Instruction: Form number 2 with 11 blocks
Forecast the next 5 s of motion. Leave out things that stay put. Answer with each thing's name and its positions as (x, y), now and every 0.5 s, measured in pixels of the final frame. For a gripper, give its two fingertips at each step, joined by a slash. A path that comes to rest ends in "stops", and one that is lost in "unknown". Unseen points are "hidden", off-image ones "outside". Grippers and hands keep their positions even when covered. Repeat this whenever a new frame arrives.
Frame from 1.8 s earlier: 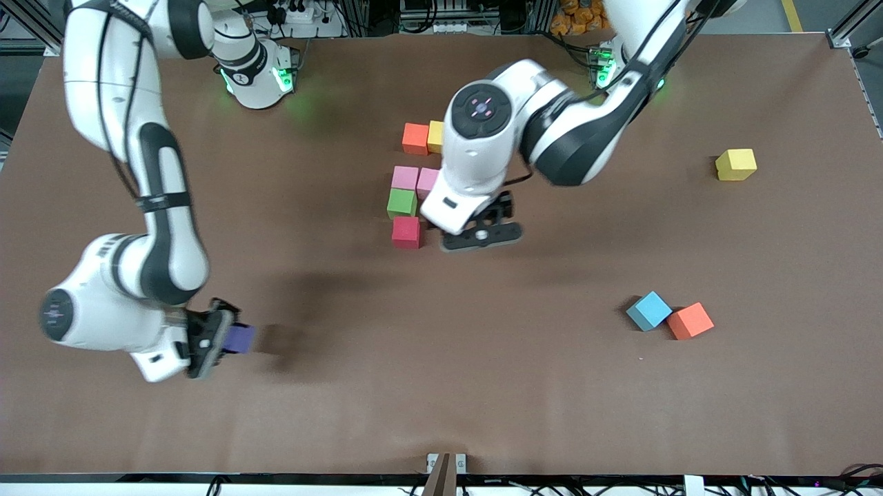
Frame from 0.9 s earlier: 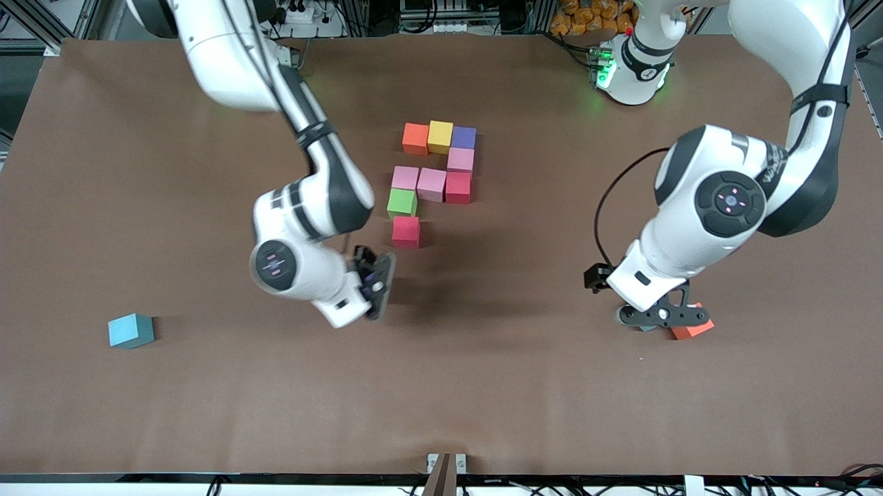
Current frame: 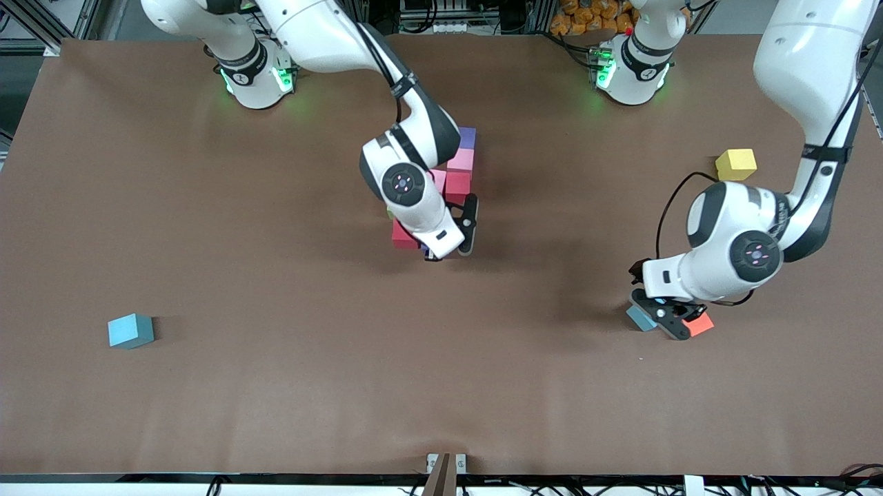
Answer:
light blue block: (648, 311) (648, 311) hidden hidden hidden hidden hidden hidden (614, 299) (576, 276) (527, 257)
robot's left gripper: (636, 283)/(669, 310) (636, 288)/(667, 317) (632, 299)/(662, 327) (636, 302)/(666, 331) (641, 303)/(671, 330) (638, 302)/(667, 329) (639, 308)/(658, 325) (628, 311)/(649, 327) (607, 297)/(630, 307) (567, 280)/(591, 277) (520, 266)/(538, 250)
robot's right gripper: (442, 251)/(446, 230) (441, 234)/(445, 214) (437, 234)/(440, 215) (436, 239)/(440, 220) (432, 245)/(436, 226) (429, 248)/(433, 228) (428, 249)/(432, 230) (428, 249)/(432, 230) (423, 257)/(431, 224) (417, 250)/(425, 215) (357, 261)/(373, 223)

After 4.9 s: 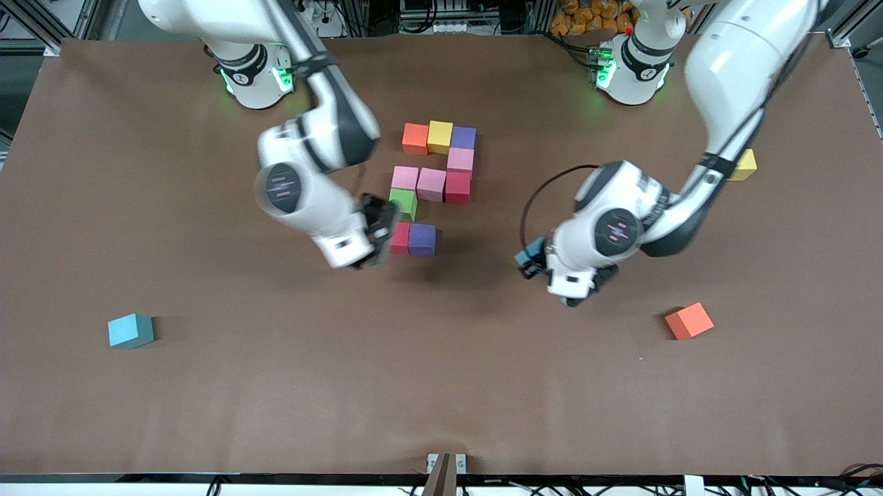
light blue block: (531, 258) (491, 252) (469, 249) (464, 247) (453, 243) (449, 241) stops
robot's left gripper: (528, 268)/(547, 253) (476, 258)/(484, 237) (469, 258)/(471, 236) (467, 258)/(466, 237) (456, 251)/(456, 230) (450, 251)/(450, 230) (447, 253)/(447, 232) (442, 256)/(447, 224) (453, 269)/(455, 236) (451, 263)/(454, 231) (442, 259)/(445, 225)
robot's right gripper: (371, 256)/(385, 219) (216, 290)/(245, 258) (118, 273)/(156, 250) (76, 236)/(124, 219) (76, 220)/(128, 210) stops

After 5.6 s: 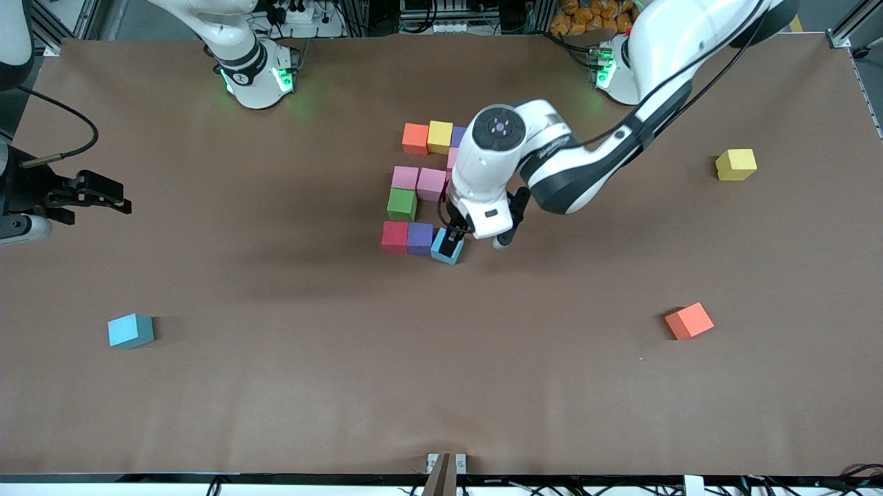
robot's left gripper: (447, 250)/(462, 216) (470, 250)/(501, 223) (520, 252)/(561, 233) (585, 237)/(635, 226) (651, 214)/(707, 209) (693, 187)/(749, 182) (721, 177)/(779, 176) (728, 167)/(787, 165) (726, 167)/(785, 164) stops

